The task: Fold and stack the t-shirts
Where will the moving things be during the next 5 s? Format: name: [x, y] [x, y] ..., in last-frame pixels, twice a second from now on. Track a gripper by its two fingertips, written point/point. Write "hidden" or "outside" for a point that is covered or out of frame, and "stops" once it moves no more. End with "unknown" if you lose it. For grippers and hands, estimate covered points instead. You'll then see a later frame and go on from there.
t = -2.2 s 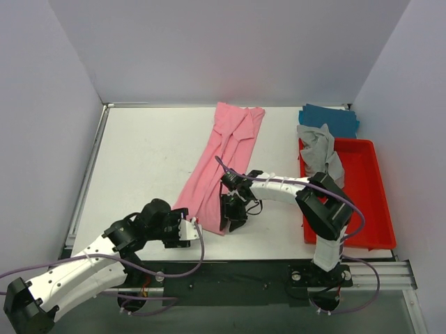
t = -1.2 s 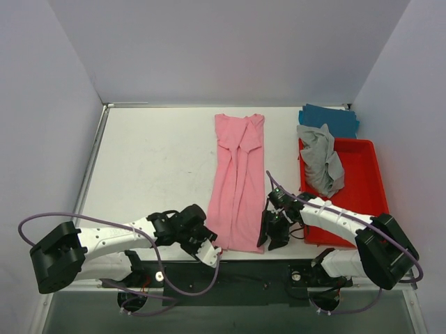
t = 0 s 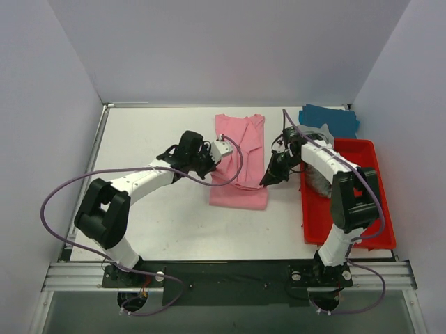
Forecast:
pink t-shirt: [239, 162] [239, 161] [239, 161] [239, 161] [239, 161] [238, 165] [235, 199] [231, 203] [235, 197] [236, 190] [236, 188]
robot's left gripper: [216, 169]/[216, 169] [220, 167]/[220, 167] [210, 148]/[218, 160] [225, 187]/[225, 192] [216, 200]/[215, 210] [212, 205]/[212, 205] [197, 224]/[197, 224] [205, 198]/[205, 198] [217, 161]/[217, 161] [217, 161]/[217, 161] [211, 147]/[211, 147]
robot's right gripper: [261, 184]/[263, 185] [259, 179]/[261, 180] [265, 167]/[274, 172] [258, 203]/[267, 206] [258, 205]/[264, 208] [259, 209]/[261, 210] [250, 243]/[252, 243] [256, 205]/[258, 206] [263, 180]/[265, 181] [263, 172]/[266, 174] [259, 166]/[261, 166]

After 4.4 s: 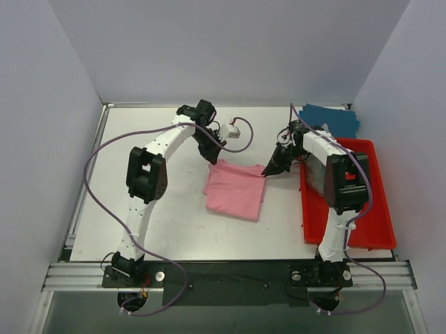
pink t-shirt: [236, 190] [236, 188] [236, 185] [237, 181] [238, 180] [238, 180] [238, 180] [241, 169] [259, 146] [284, 124] [303, 117]
robot's left gripper: [216, 163]/[216, 163] [212, 142]/[214, 144] [219, 163]/[219, 163] [217, 155]/[218, 156] [225, 185]/[225, 185] [217, 201]/[217, 202] [209, 174]/[214, 176] [208, 173]/[213, 175] [199, 156]/[205, 158] [196, 155]/[201, 157] [193, 154]/[198, 156]
robot's right gripper: [263, 174]/[264, 176] [264, 160]/[270, 162] [255, 167]/[256, 168] [258, 155]/[260, 156] [246, 182]/[247, 182] [254, 197]/[256, 198] [256, 170]/[270, 174] [252, 172]/[254, 173] [278, 131]/[280, 131] [299, 111]/[302, 110] [315, 107]/[317, 106]

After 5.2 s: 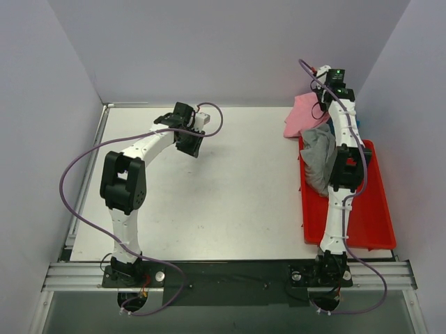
pink t-shirt: [309, 115] [323, 111] [331, 111] [331, 114] [332, 115] [333, 115] [334, 115] [334, 116] [334, 117] [333, 117] [330, 117]
robot's left gripper: [192, 154]/[197, 156] [190, 156]/[195, 158] [188, 154]/[193, 157] [187, 156]/[192, 159] [187, 154]/[192, 158] [194, 158]/[198, 162] [192, 157]/[196, 161] [190, 155]/[195, 159] [190, 155]/[194, 159] [185, 152]/[189, 156] [180, 151]/[185, 154]
robot's right gripper: [327, 106]/[329, 106] [343, 103]/[345, 103] [350, 104]/[353, 103] [364, 103]/[383, 96] [349, 106]/[369, 109] [342, 124]/[355, 132] [351, 128]/[353, 129] [351, 132]/[364, 136] [336, 112]/[354, 116] [318, 110]/[327, 113] [310, 113]/[314, 114]

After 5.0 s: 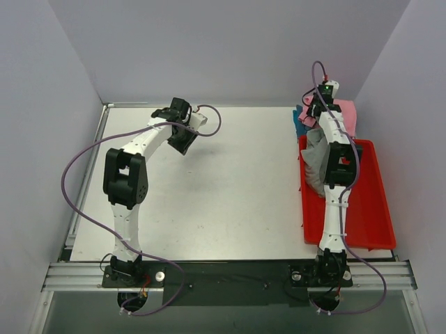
pink t-shirt: [330, 117] [325, 116] [321, 116] stops
blue t-shirt: [323, 123] [319, 124] [315, 125] [313, 126] stops
robot's left gripper: [180, 151]/[185, 154] [181, 150]/[185, 153] [179, 152]/[183, 156] [177, 155]/[182, 158] [177, 156]/[182, 159] [177, 156]/[182, 159] [177, 155]/[182, 158] [175, 154]/[180, 158] [174, 151]/[179, 154] [169, 153]/[174, 156] [170, 153]/[175, 156]
robot's right gripper: [310, 113]/[314, 114] [286, 109]/[300, 112] [305, 104]/[307, 104] [300, 123]/[302, 124] [297, 124]/[299, 125] [312, 110]/[314, 111] [304, 131]/[305, 132] [304, 113]/[305, 114] [343, 118]/[344, 119] [340, 131]/[342, 132] [296, 113]/[298, 113]

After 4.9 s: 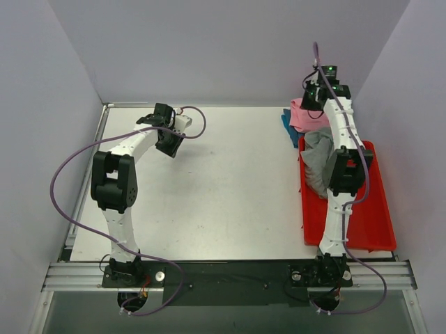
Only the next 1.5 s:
robot's left gripper: [170, 154]/[175, 156] [169, 151]/[174, 154] [163, 143]/[174, 149] [158, 183]/[171, 185]
robot's right gripper: [302, 107]/[304, 108] [288, 126]/[291, 127] [263, 150]/[285, 146] [271, 187]/[293, 183]

